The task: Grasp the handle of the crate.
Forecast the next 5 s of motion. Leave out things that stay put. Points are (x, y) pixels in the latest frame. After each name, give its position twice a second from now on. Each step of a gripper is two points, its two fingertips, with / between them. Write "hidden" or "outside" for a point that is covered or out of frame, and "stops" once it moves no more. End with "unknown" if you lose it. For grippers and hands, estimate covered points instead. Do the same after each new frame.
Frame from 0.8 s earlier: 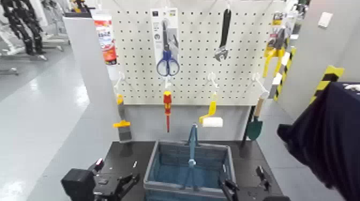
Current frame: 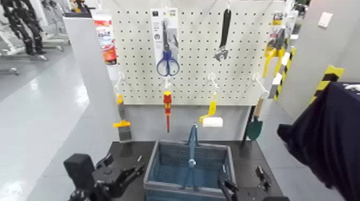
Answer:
left black gripper: (111, 157)/(143, 165) (133, 153)/(156, 154) (154, 151)/(169, 143) (168, 151)/(181, 139) (183, 151)/(192, 134) (188, 152)/(197, 134) (190, 152)/(200, 135) (196, 145)/(202, 138) (197, 145)/(200, 141) (201, 147)/(204, 143) (204, 151)/(207, 147)
right black gripper: (221, 173)/(259, 168) (221, 172)/(258, 168) (220, 171)/(257, 168) (219, 170)/(256, 168) (218, 169)/(255, 167) (217, 168)/(253, 166) (217, 167)/(252, 166) (216, 166)/(251, 164) (215, 166)/(251, 165) (216, 167)/(252, 165) (217, 168)/(254, 166)

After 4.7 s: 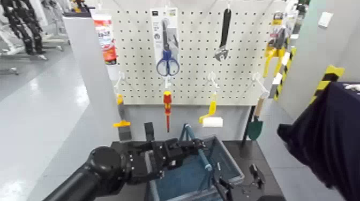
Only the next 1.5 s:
blue-grey crate with handle: (193, 171) (197, 174) (200, 177) (203, 180)
left black gripper: (202, 148)/(205, 144) (206, 154)/(209, 150) (209, 160)/(212, 156) (212, 166)/(215, 162)

